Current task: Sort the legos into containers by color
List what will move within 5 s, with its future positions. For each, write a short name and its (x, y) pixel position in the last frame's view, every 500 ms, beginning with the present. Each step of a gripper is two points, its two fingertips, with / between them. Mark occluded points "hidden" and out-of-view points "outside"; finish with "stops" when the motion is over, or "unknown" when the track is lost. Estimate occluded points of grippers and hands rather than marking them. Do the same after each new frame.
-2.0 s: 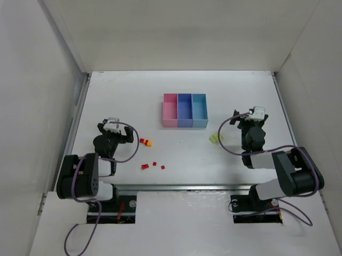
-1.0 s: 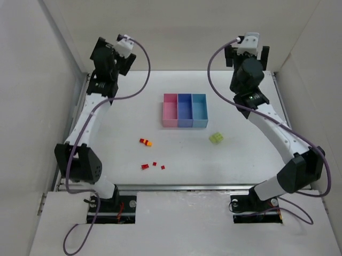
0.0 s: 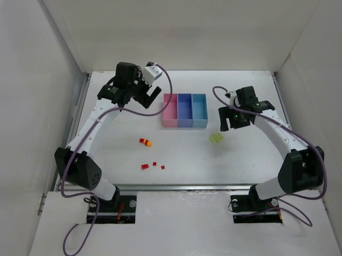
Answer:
lime green lego brick: (219, 137) (219, 137) (219, 137) (218, 127) (213, 97) hidden hidden hidden hidden (200, 100) (199, 113)
pale lime lego piece: (213, 139) (213, 139) (213, 139) (213, 127) (207, 96) hidden hidden hidden hidden hidden hidden
robot's left gripper: (138, 85)/(153, 99) (135, 82)/(152, 95) (134, 81)/(152, 94) (140, 83)/(155, 96) (167, 83)/(177, 102) (179, 88)/(184, 107) (179, 89)/(184, 105) (180, 95)/(182, 102) (176, 98)/(178, 105) (165, 97)/(169, 103) (161, 96)/(165, 101)
robot's right gripper: (221, 130)/(234, 126) (215, 135)/(225, 131) (216, 139)/(222, 137) (218, 128)/(223, 126) (205, 96)/(210, 96) (185, 98)/(190, 98) (184, 99)/(188, 98) (183, 100)/(187, 99) (192, 100)/(196, 100) (198, 98)/(203, 99) (198, 107)/(207, 108)

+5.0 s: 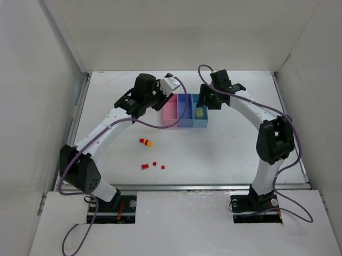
robot's left gripper: (161, 96)/(165, 101) (169, 91)/(173, 96) (199, 99)/(202, 104) (196, 105)/(200, 110) (195, 104)/(201, 113) (200, 87)/(208, 97) (149, 108)/(153, 120) (148, 150)/(146, 167) (147, 159)/(147, 174) (145, 163)/(147, 172) (144, 162)/(145, 165)
robot's right gripper: (197, 106)/(208, 108) (208, 97)/(221, 100) (235, 99)/(250, 105) (242, 98)/(257, 105) (241, 100)/(257, 107) (238, 101)/(254, 106) (206, 111)/(220, 109) (189, 132)/(203, 127) (192, 130)/(207, 126) (195, 130)/(211, 125) (195, 129)/(212, 124)

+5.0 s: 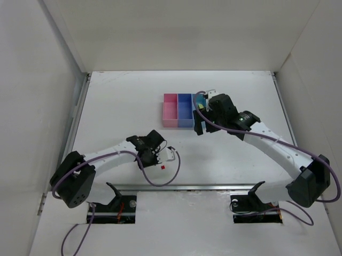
robot's left gripper: (144, 162)/(145, 165) (183, 94)/(185, 96) (185, 106)/(187, 108) (181, 103)/(190, 107) (178, 94)/(188, 99) (93, 81)/(108, 78) (72, 98)/(90, 91) stops
robot's right gripper: (195, 129)/(212, 124) (209, 110)/(227, 111) (222, 104)/(241, 108) (222, 108)/(241, 111) (212, 113)/(231, 112) (170, 143)/(186, 136) (158, 167)/(170, 160) (158, 168)/(165, 165) (158, 168)/(164, 165) (158, 169)/(163, 166) (159, 169)/(160, 168)

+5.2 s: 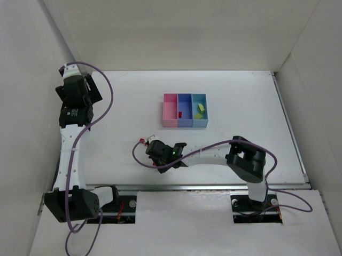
robot's right gripper: (159, 169)/(160, 168) (160, 170)/(163, 169) (160, 170)/(163, 167) (160, 176)/(165, 166) (159, 175)/(163, 167) (160, 171)/(162, 169) (160, 170)/(161, 169) (162, 162)/(162, 161) (164, 131)/(169, 128) (156, 162)/(165, 155) (158, 170)/(165, 166)

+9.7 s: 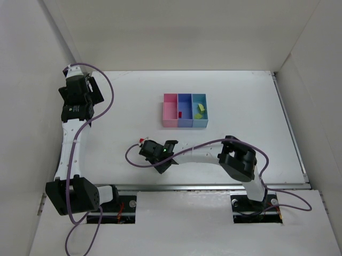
robot's right gripper: (161, 170)/(162, 168) (160, 170)/(162, 168) (161, 169)/(162, 168) (160, 167)/(162, 166) (158, 149)/(160, 148) (188, 108)/(190, 108) (186, 107)/(188, 106) (182, 108)/(190, 105) (156, 137)/(171, 126) (156, 170)/(163, 160) (152, 168)/(155, 161)

